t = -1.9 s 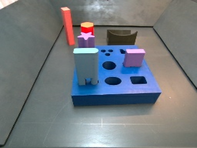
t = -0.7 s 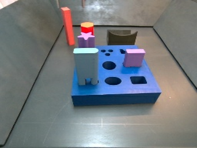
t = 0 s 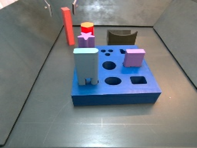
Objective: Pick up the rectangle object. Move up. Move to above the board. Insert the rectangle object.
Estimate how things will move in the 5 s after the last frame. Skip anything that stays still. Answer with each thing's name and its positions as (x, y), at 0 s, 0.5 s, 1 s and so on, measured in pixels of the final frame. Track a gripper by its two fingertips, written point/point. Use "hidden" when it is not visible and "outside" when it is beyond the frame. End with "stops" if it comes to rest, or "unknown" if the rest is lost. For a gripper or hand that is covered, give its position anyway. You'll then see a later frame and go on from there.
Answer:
red rectangular block: (68, 26) (65, 27) (65, 27) (66, 27) (65, 19) (66, 10) (66, 6) (66, 3) (68, 0) (78, 0) (90, 0)
gripper: (74, 15)/(54, 17) (69, 19)/(60, 20) (68, 20)/(59, 21) (70, 19)/(61, 20) (69, 10)/(60, 11) outside/(60, 0) outside outside outside outside outside

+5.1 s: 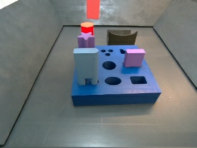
red rectangular block: (93, 0) (108, 10) (122, 20) (129, 31) (133, 42) (140, 43) (142, 43) (147, 44) (148, 46) (147, 48) (144, 53)
gripper: outside outside outside (141, 14)/(124, 13) (144, 37)/(130, 34) (150, 37)/(138, 32) (151, 36)/(142, 30) (157, 40)/(148, 33) (158, 42)/(151, 34) (156, 45)/(150, 37) (152, 50)/(146, 41)

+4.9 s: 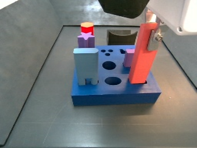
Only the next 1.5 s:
red rectangular block: (144, 53) (144, 54) (146, 60) (147, 69)
gripper: (153, 50)/(147, 41) (154, 50)/(148, 41) (154, 59)/(148, 50) (154, 68)/(149, 59)

